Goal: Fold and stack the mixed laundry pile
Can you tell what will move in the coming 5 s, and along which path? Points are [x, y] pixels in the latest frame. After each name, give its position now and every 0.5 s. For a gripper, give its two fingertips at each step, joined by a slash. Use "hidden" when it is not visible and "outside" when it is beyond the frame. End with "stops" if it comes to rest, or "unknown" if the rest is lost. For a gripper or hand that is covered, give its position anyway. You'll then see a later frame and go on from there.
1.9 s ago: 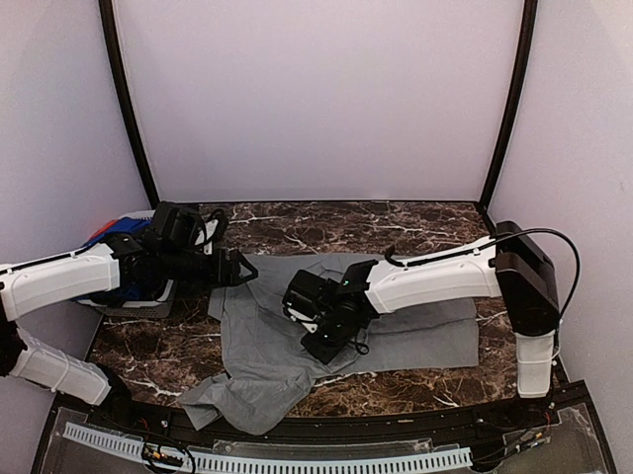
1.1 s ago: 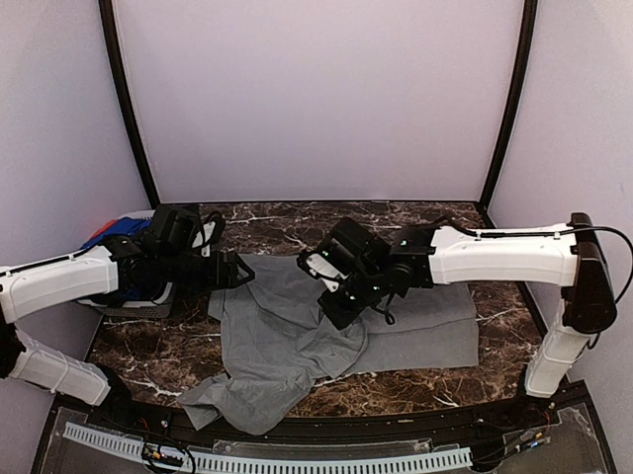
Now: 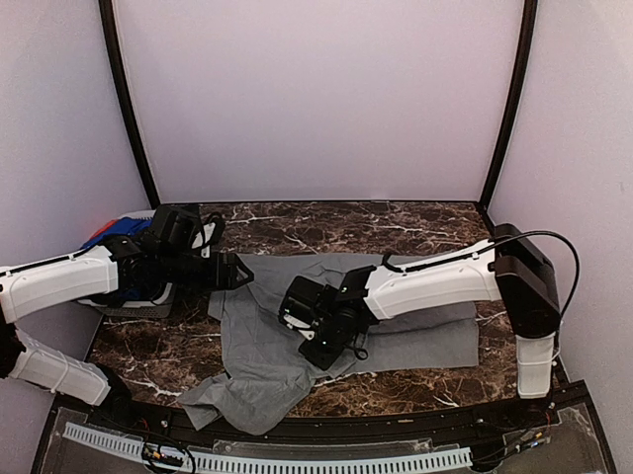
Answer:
gray long-sleeved shirt: [324, 330] [324, 330] [325, 328] [327, 325] [327, 318] [327, 315] [326, 320] stops
robot's left gripper: [228, 281]/[252, 276] [229, 281]/[254, 277] [229, 279]/[254, 274] [226, 268]/[252, 264] [226, 267]/[256, 262] [227, 262]/[255, 258] [244, 237]/[267, 234] [266, 258]/[277, 255] [284, 293]/[294, 291] [271, 292]/[289, 290] [244, 239]/[265, 233]
robot's right gripper: [316, 360]/[319, 356] [319, 361]/[320, 360] [323, 315]/[324, 315] [379, 253]/[380, 253] [397, 203]/[398, 203] [391, 197]/[391, 197] [366, 202]/[366, 202] [306, 218]/[306, 217] [289, 204]/[289, 203] [320, 196]/[320, 196] [374, 217]/[374, 217]

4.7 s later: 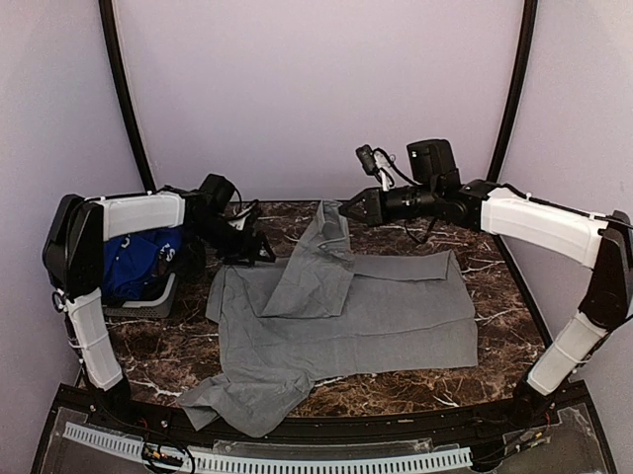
robot's left gripper: [255, 264]/[275, 261] [241, 250]/[263, 245] [240, 251]/[262, 246] [240, 252]/[262, 246] [239, 253]/[261, 248] [269, 265]/[289, 270] [310, 287]/[328, 301] [302, 280]/[322, 292] [290, 266]/[312, 277] [282, 264]/[304, 274] [285, 269]/[304, 278]
robot's right gripper: [340, 212]/[340, 212] [387, 214]/[387, 214] [418, 235]/[419, 236] [423, 242]/[423, 242] [426, 258]/[432, 260] [429, 245]/[439, 249] [422, 266]/[432, 270] [423, 266]/[434, 270] [423, 273]/[430, 275] [424, 269]/[425, 269] [425, 278]/[426, 278]

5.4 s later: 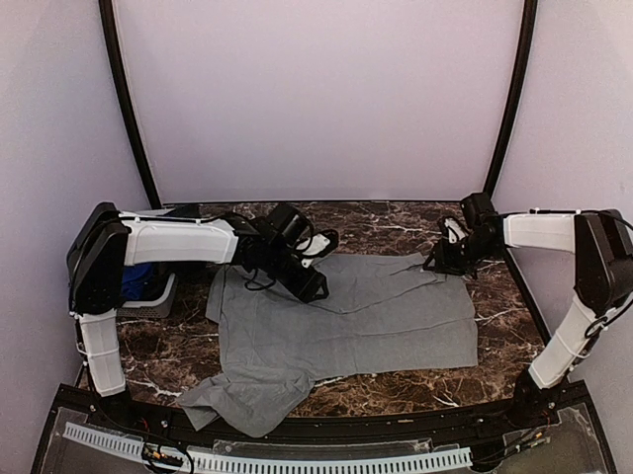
robot's left gripper: [311, 283]/[326, 295] [336, 284]/[349, 299] [333, 298]/[342, 308] [329, 310]/[330, 312] [328, 302]/[337, 314] [346, 299]/[355, 313] [345, 306]/[349, 311] [346, 308]/[346, 308] [337, 311]/[337, 311] [327, 300]/[339, 316] [298, 261]/[317, 273]
robot's right gripper: [424, 267]/[435, 270] [425, 271]/[436, 273] [424, 274]/[432, 275] [428, 274]/[428, 274] [428, 272]/[429, 273] [422, 268]/[433, 271] [424, 276]/[425, 276] [423, 274]/[423, 275] [423, 275]/[423, 275] [429, 264]/[437, 266] [436, 277]/[445, 280]

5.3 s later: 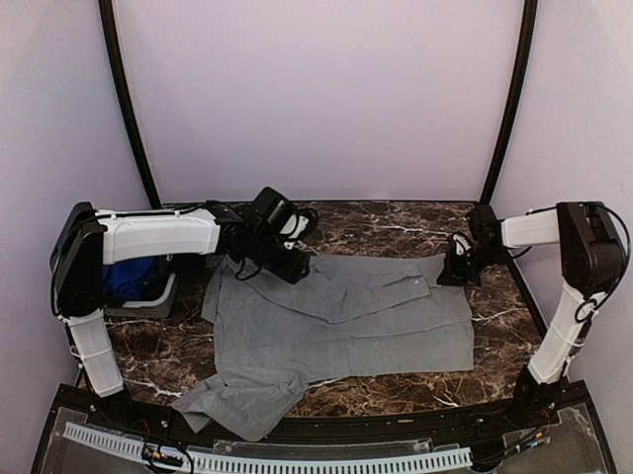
gray long-sleeved shirt: [321, 330] [323, 331] [324, 333] [324, 332] [319, 325] [315, 320] [315, 318] [316, 308] [318, 299] stops
robot's left gripper: [287, 262]/[307, 272] [267, 247]/[289, 254] [260, 254]/[282, 260] [258, 275]/[279, 279] [260, 264]/[279, 264] [253, 242]/[274, 243] [252, 285]/[274, 289] [253, 296]/[275, 301] [265, 274]/[288, 276] [238, 286]/[261, 284] [225, 308]/[247, 299]
robot's right gripper: [438, 281]/[439, 282] [445, 277]/[445, 278] [443, 279]/[456, 283] [422, 270]/[432, 273] [411, 245]/[420, 248] [418, 217]/[430, 220] [420, 280]/[431, 280] [410, 263]/[419, 260] [406, 248]/[422, 244] [431, 286]/[447, 287] [444, 310]/[456, 315]

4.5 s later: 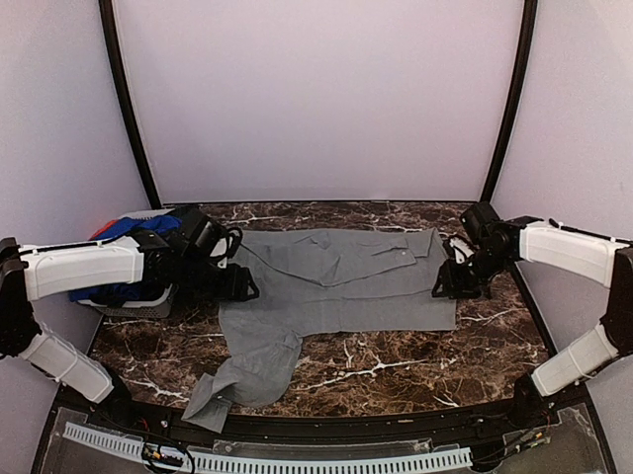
gray long-sleeved shirt: [318, 298] [318, 298] [318, 298] [318, 298] [318, 298] [318, 298] [318, 298] [319, 297] [320, 291] [321, 279] [324, 271]
robot's left gripper: [235, 295]/[258, 293] [224, 309]/[246, 299] [221, 309]/[244, 299] [216, 331]/[237, 321] [225, 349]/[244, 341] [243, 340]/[246, 338] [229, 329]/[250, 317] [243, 356]/[262, 342] [254, 320]/[254, 320] [254, 270]/[254, 269] [263, 234]/[263, 234]
robot's right gripper: [433, 294]/[449, 296] [445, 311]/[457, 317] [446, 322]/[456, 327] [447, 325]/[448, 326] [448, 324]/[448, 324] [449, 320]/[449, 320] [450, 319]/[451, 319] [449, 319]/[450, 319] [453, 308]/[454, 309] [453, 287]/[454, 288] [442, 260]/[443, 260]

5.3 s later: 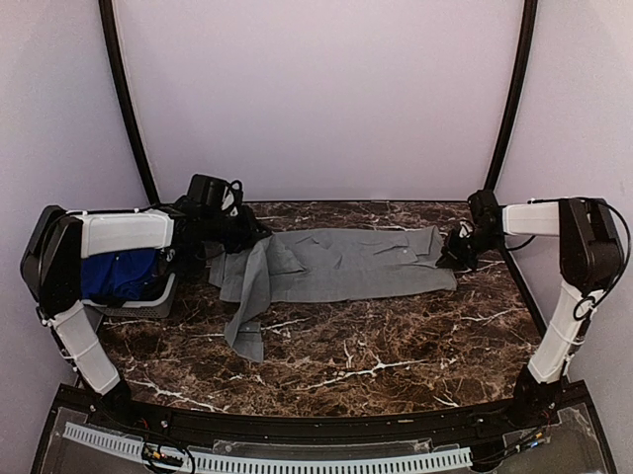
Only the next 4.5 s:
robot's left gripper: [268, 235]/[271, 233] [247, 239]/[268, 226] [215, 271]/[239, 261] [223, 302]/[242, 296] [225, 303]/[229, 302] [208, 278]/[233, 270] [204, 293]/[229, 282] [199, 289]/[224, 276] [199, 286]/[223, 273] [206, 280]/[231, 268]
robot's right gripper: [437, 264]/[438, 264] [447, 244]/[460, 256] [453, 266]/[464, 275] [445, 280]/[448, 282] [450, 285]/[454, 288] [416, 254]/[433, 258] [280, 327]/[291, 314] [239, 366]/[249, 348] [260, 344]/[261, 343] [334, 246]/[334, 245]

